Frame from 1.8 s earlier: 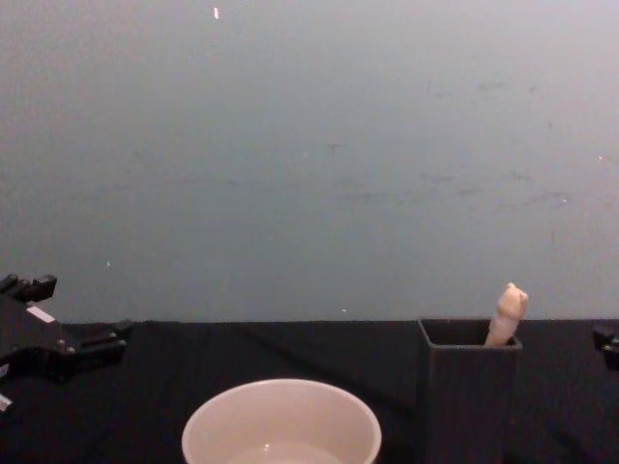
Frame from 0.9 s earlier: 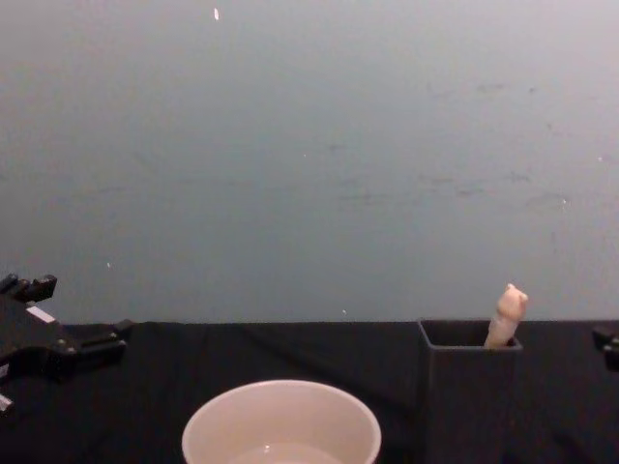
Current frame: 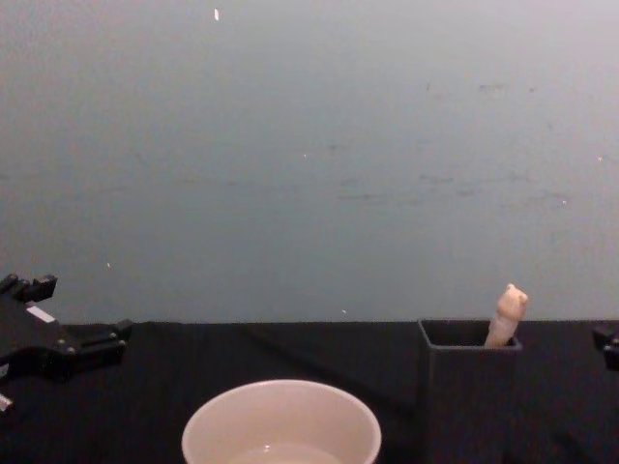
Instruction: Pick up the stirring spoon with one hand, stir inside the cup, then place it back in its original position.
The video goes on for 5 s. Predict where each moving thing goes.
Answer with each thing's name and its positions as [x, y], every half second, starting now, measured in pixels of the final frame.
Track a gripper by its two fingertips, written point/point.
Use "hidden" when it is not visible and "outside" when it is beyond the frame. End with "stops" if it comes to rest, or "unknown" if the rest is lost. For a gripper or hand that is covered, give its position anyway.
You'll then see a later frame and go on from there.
metal spoon with bear-shaped beige handle: [482, 379] [482, 379] [482, 379] [482, 379] [482, 379] [482, 379] [483, 379] [487, 379] [485, 371] [484, 319] [456, 293]
robot's right gripper: [605, 336]/outside [596, 331]/outside [539, 343]/[601, 307] [482, 314]/[548, 294] [454, 317]/[521, 301] [454, 316]/[521, 299] [465, 312]/[509, 301] [483, 309]/[498, 305] [481, 305]/[495, 301] [478, 242]/[493, 239] [505, 140]/[519, 140]

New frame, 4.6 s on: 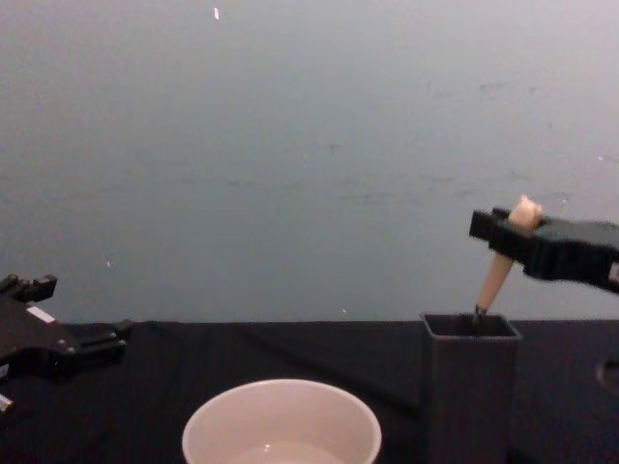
metal spoon with bear-shaped beige handle: [484, 306] [449, 289] [415, 272] [377, 269] [321, 321] [290, 356] [296, 368] [302, 379] [334, 395] [288, 415] [260, 394]
robot's right gripper: [482, 222]/[496, 220] [509, 128]/[523, 128] [453, 114]/[465, 113] [345, 178]/[358, 174] [274, 251]/[287, 242] [245, 281]/[258, 270] [241, 311]/[253, 299] [264, 300]/[276, 288] [295, 316]/[306, 303] [246, 333]/[259, 319] [219, 316]/[233, 304]

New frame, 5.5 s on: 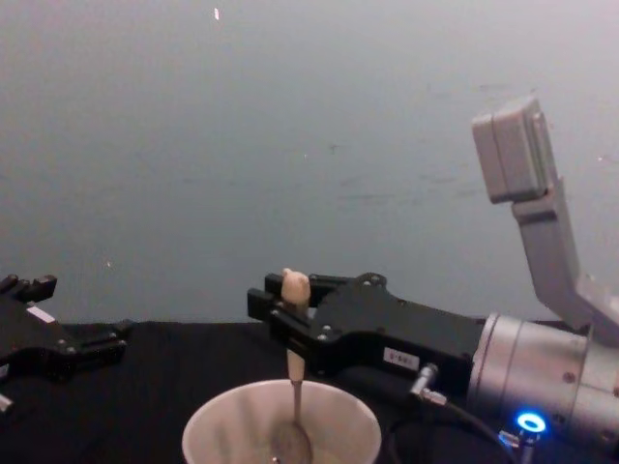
metal spoon with bear-shaped beige handle: [295, 375] [316, 378] [324, 395] [269, 411] [282, 381] [313, 376] [296, 392] [279, 409] [290, 395] [301, 381] [324, 395]
robot's right gripper: [258, 300]/[271, 289] [280, 301]/[293, 290] [286, 313]/[299, 301] [226, 331]/[240, 317] [247, 303]/[260, 292] [278, 299]/[292, 289] [293, 321]/[306, 309] [240, 327]/[254, 316] [242, 305]/[256, 295] [267, 299]/[281, 289] [292, 307]/[306, 296]

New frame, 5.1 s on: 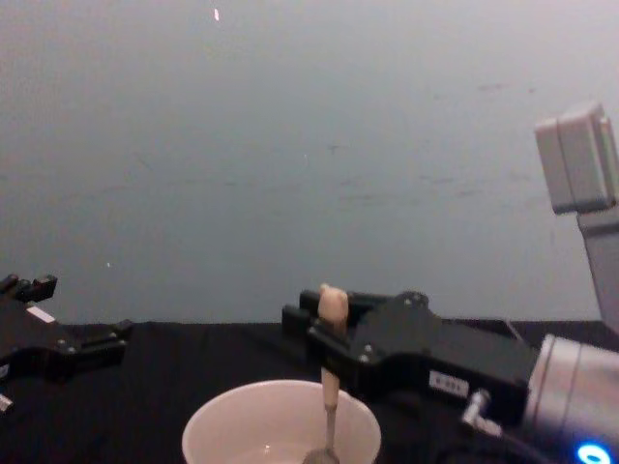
metal spoon with bear-shaped beige handle: [329, 399] [282, 420] [272, 390] [287, 382] [302, 375] [334, 285] [426, 177] [481, 200] [487, 253] [477, 308] [478, 346]
robot's right gripper: [292, 319]/[305, 308] [241, 337]/[255, 325] [234, 308]/[249, 299] [267, 300]/[281, 291] [268, 297]/[282, 288] [305, 199]/[319, 193] [406, 84]/[421, 81] [464, 112]/[479, 108] [457, 166]/[471, 162] [451, 225]/[465, 222] [457, 265]/[471, 263]

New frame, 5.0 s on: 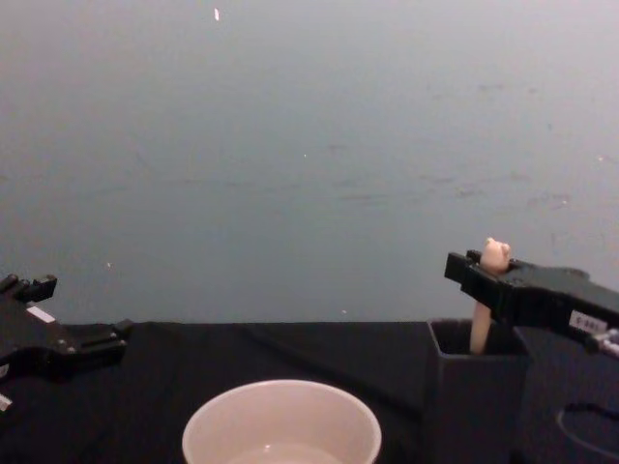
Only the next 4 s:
metal spoon with bear-shaped beige handle: [478, 348] [479, 359] [479, 361] [489, 366] stops
robot's right gripper: [457, 266]/[471, 264] [459, 280]/[473, 278] [456, 282]/[475, 279] [439, 283]/[486, 275] [436, 264]/[501, 255] [562, 164]/outside [568, 335]/outside [563, 351]/outside [564, 350]/outside

